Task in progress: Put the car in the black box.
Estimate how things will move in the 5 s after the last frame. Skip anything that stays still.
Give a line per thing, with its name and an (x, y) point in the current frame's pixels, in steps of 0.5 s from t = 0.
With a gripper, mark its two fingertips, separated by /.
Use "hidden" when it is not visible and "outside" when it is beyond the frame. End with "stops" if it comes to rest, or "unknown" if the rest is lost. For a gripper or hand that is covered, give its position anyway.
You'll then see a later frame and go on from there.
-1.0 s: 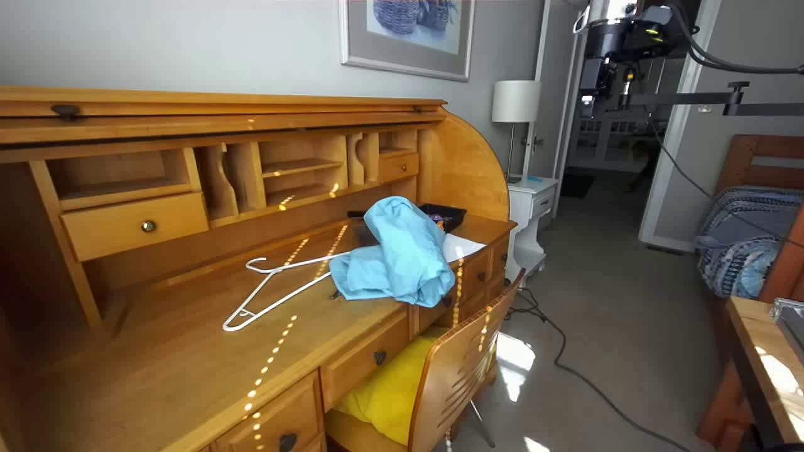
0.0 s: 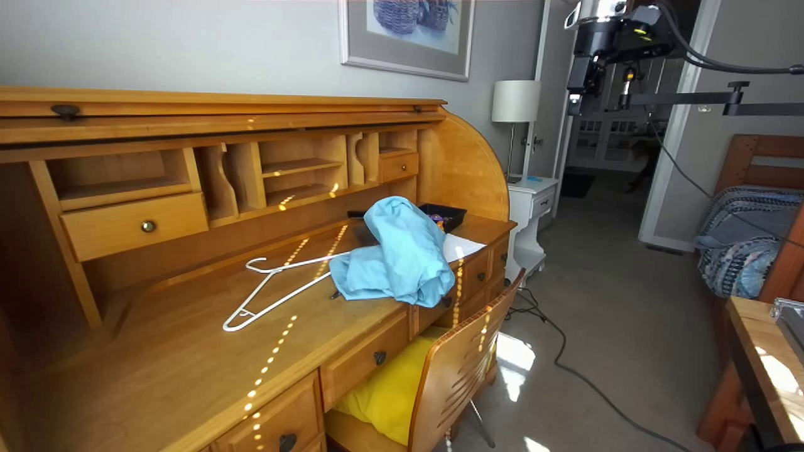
gripper: (586, 116)/(573, 116) (529, 128)/(514, 131) (492, 158)/(473, 163) (490, 154)/(471, 159) (474, 176)/(462, 187) (465, 187)/(455, 199) (465, 189)/(455, 202) (458, 211)/(449, 225) (445, 217)/(436, 232) (438, 220)/(429, 235) (439, 223)/(431, 237)

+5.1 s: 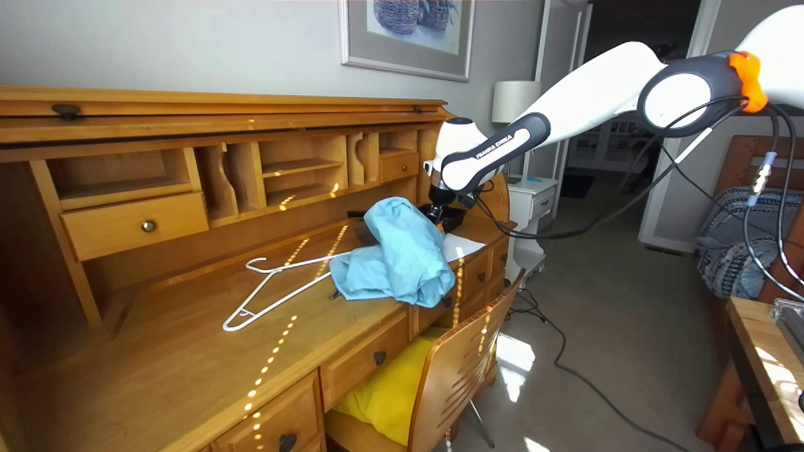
orange toy car: (432, 227) (432, 227) (426, 219) (421, 205) (431, 196) (443, 202) (436, 212) stops
gripper: (438, 224)/(430, 236) (436, 224)/(430, 234) (430, 215)/(423, 225) (429, 201)/(419, 209) (445, 191)/(431, 196) (457, 197)/(441, 201) (459, 202)/(437, 209) (443, 209)/(425, 218) (452, 221)/(440, 233) (475, 219)/(464, 231) (491, 218)/(483, 233)

